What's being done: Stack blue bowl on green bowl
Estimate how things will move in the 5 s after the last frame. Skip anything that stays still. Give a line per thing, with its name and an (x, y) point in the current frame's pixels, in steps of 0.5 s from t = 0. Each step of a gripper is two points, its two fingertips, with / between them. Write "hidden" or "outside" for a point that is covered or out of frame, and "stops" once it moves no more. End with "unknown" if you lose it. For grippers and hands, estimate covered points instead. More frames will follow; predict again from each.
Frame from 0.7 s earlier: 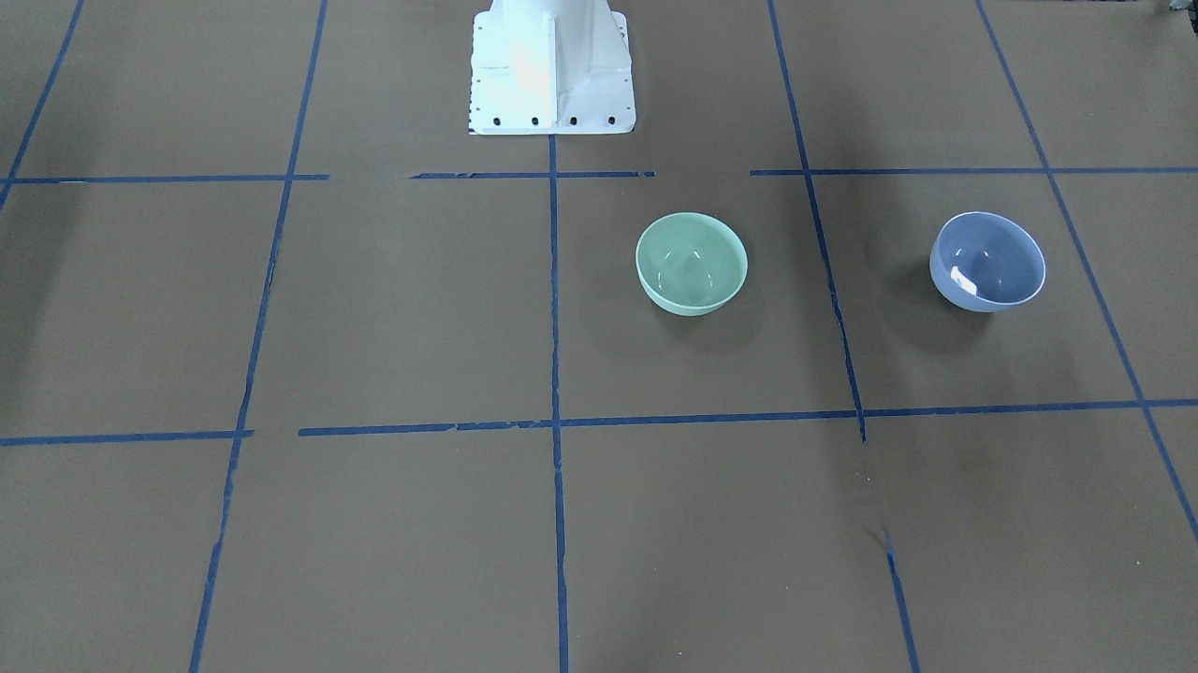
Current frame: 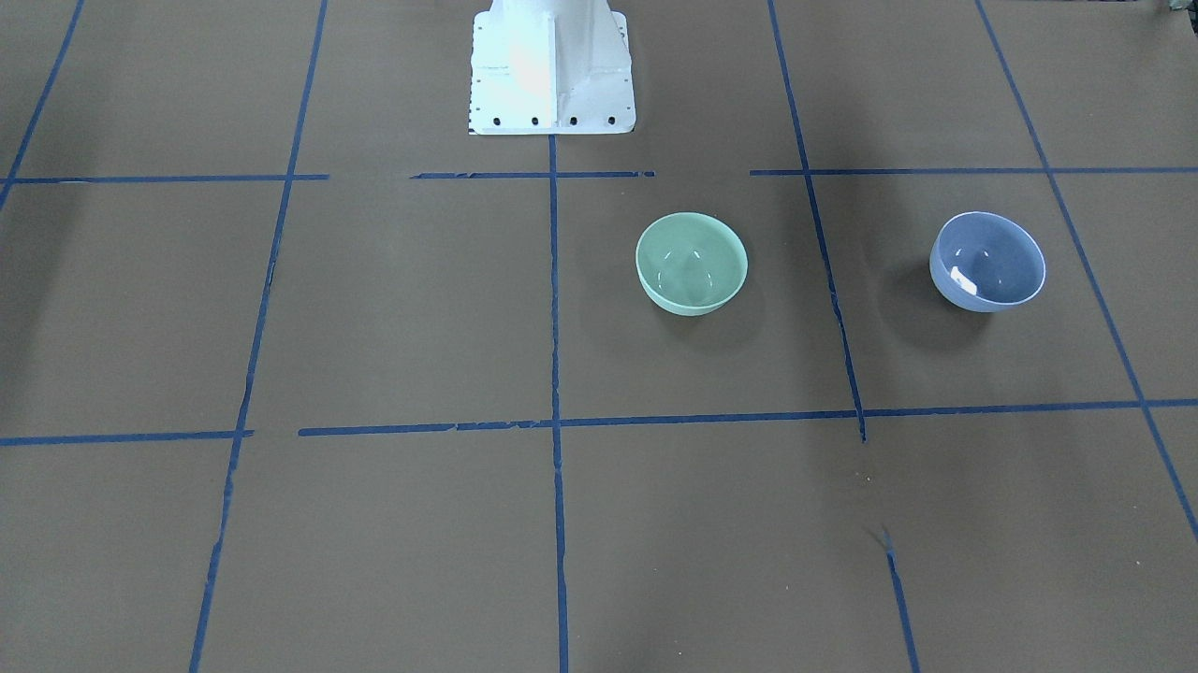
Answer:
blue bowl: (986, 262) (986, 262) (986, 262) (986, 262) (976, 259) (967, 256) (856, 251) (746, 245) (728, 248) (710, 252) (694, 254)
robot's left gripper: outside (1178, 253)/(1111, 242) (1088, 274)/(1028, 268) (1051, 274)/(1016, 272) (1033, 273)/(1020, 272) (1018, 258)/(1016, 258) (934, 234)/(932, 235) (795, 230)/(793, 231) (752, 224)/(750, 224) (745, 229)/(743, 229) (749, 232)/(736, 235)

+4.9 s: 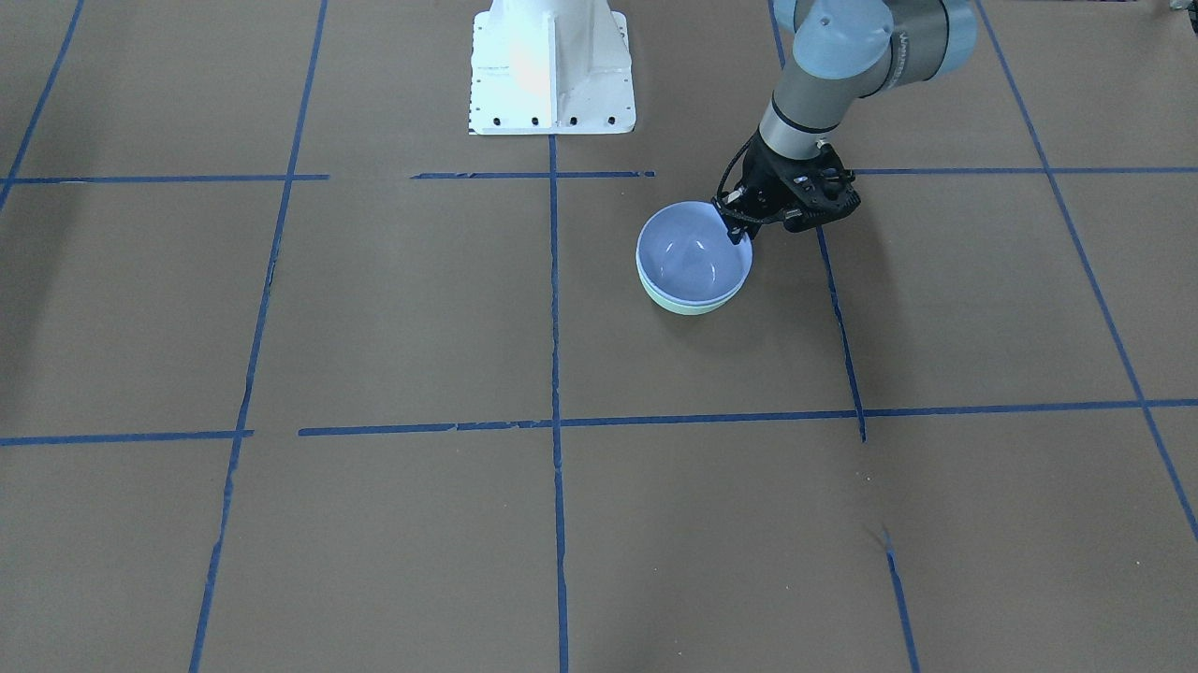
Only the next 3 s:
robot's left gripper: (745, 233)/(739, 235) (787, 219)/(730, 226) (999, 239)/(931, 231) outside/(1162, 205) outside outside outside

